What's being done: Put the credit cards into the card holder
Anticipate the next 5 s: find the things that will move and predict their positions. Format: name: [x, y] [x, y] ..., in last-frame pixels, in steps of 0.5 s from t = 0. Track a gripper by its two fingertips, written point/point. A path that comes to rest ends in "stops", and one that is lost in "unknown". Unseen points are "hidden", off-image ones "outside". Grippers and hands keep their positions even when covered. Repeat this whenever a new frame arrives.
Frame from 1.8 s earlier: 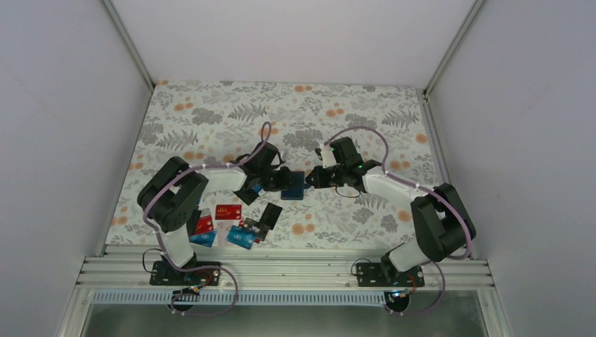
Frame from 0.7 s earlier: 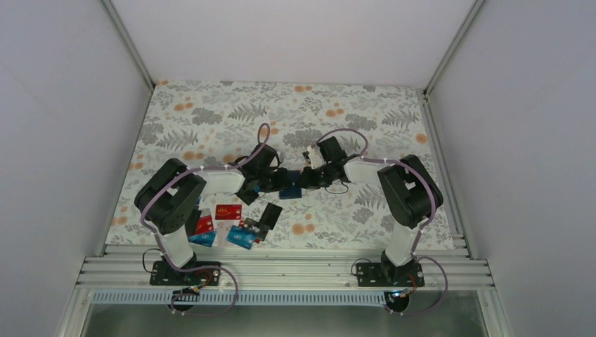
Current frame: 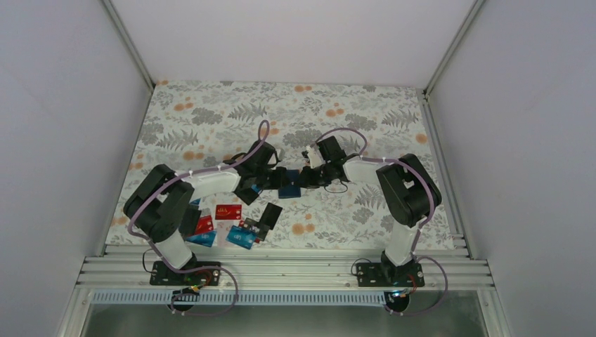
robot's right gripper: [296, 184]/[297, 184] [296, 184]/[297, 184] [301, 181]/[304, 181] [311, 172]/[320, 172] [311, 176]/[320, 176] [307, 178]/[314, 178] [307, 180]/[311, 180] [308, 180]/[309, 180] [308, 180]/[309, 180] [303, 178]/[304, 177] [294, 181]/[295, 181]

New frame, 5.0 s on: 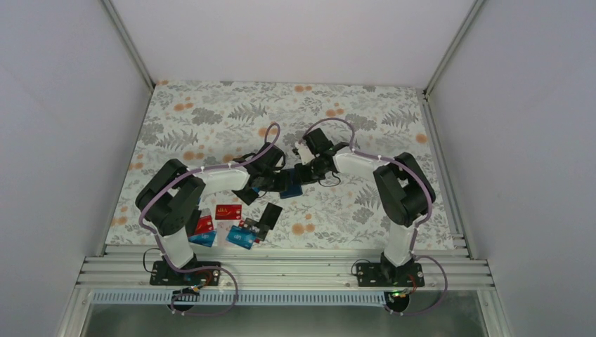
robot's right gripper: [293, 181]/[295, 181] [289, 183]/[295, 182] [288, 179]/[294, 178] [300, 180]/[304, 180] [303, 174]/[307, 174] [301, 179]/[305, 179] [300, 180]/[303, 180] [297, 180]/[299, 180] [296, 177]/[299, 177] [295, 178]/[297, 178] [292, 179]/[294, 179]

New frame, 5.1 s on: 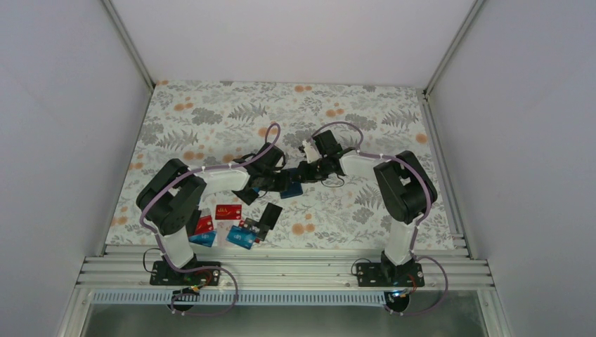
robot's right gripper: [292, 179]/[294, 179] [293, 178]/[295, 178] [292, 176]/[294, 176] [292, 176]/[294, 176] [297, 178]/[300, 178] [299, 187]/[301, 187] stops

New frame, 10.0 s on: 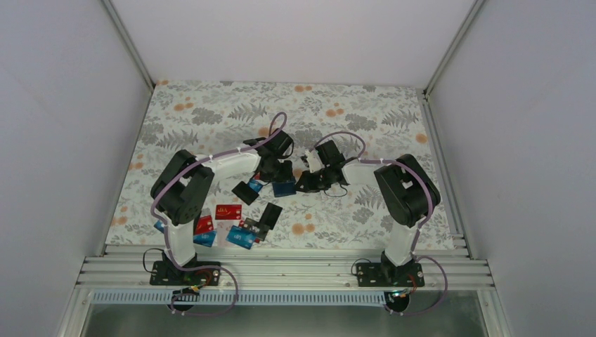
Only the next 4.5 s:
robot's left gripper: [286, 179]/[286, 179] [288, 178]/[288, 178] [288, 175]/[290, 175] [271, 148]/[288, 149] [209, 123]/[241, 121] [177, 132]/[210, 130] [175, 151]/[205, 149] [170, 148]/[200, 145] stops
robot's right gripper: [295, 189]/[297, 189] [295, 189]/[297, 189] [297, 188]/[300, 188] [294, 156]/[315, 154] [337, 107]/[369, 111] [343, 114]/[376, 112] [360, 139]/[391, 140] [370, 144]/[398, 145] [367, 143]/[394, 141] [366, 143]/[394, 141]

